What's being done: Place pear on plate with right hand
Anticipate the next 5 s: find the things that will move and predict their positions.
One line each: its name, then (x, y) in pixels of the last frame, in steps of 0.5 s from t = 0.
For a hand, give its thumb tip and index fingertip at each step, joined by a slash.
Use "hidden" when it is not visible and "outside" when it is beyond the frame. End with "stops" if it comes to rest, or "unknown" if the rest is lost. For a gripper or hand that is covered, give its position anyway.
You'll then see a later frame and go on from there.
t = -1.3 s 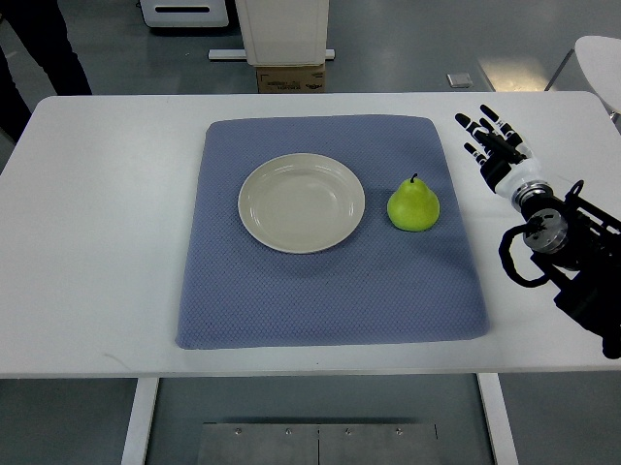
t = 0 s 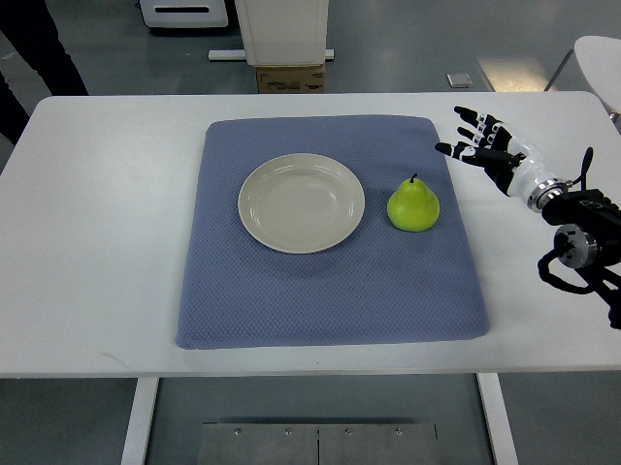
green pear: (413, 204) (413, 204) (413, 204) (413, 204) (413, 204) (413, 204) (413, 204) (413, 199) (413, 192) (414, 177) (423, 132)
black and white robot hand: (437, 146)/(455, 108) (453, 186)/(462, 133) (450, 214)/(453, 155) (429, 221)/(429, 161) (410, 222)/(408, 161) (405, 225)/(403, 165) (402, 231)/(399, 172) (398, 225)/(396, 174) (396, 216)/(395, 172) (397, 202)/(397, 157) (404, 157)/(407, 109)

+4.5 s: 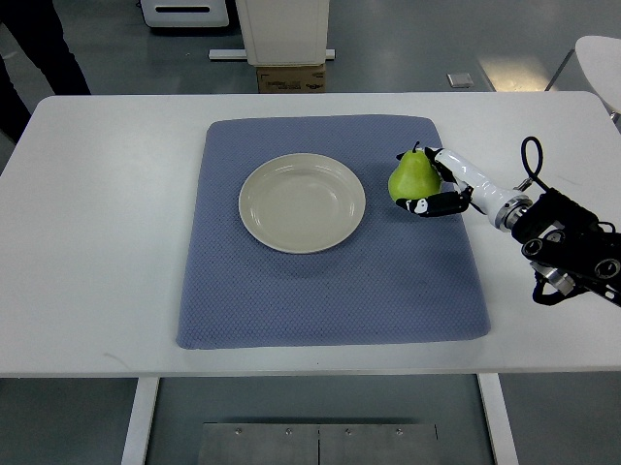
green pear: (414, 177) (423, 131) (409, 51) (338, 67) (307, 111) (277, 155) (309, 173) (314, 188) stops
black and white robot hand: (397, 201)/(397, 157) (403, 156)/(406, 108) (386, 81)/(390, 25) (318, 100)/(318, 42) (289, 142)/(286, 87) (261, 183)/(253, 132) (293, 199)/(287, 151) (298, 206)/(287, 145) (288, 179)/(279, 113) (278, 141)/(276, 69) (331, 106)/(343, 51)

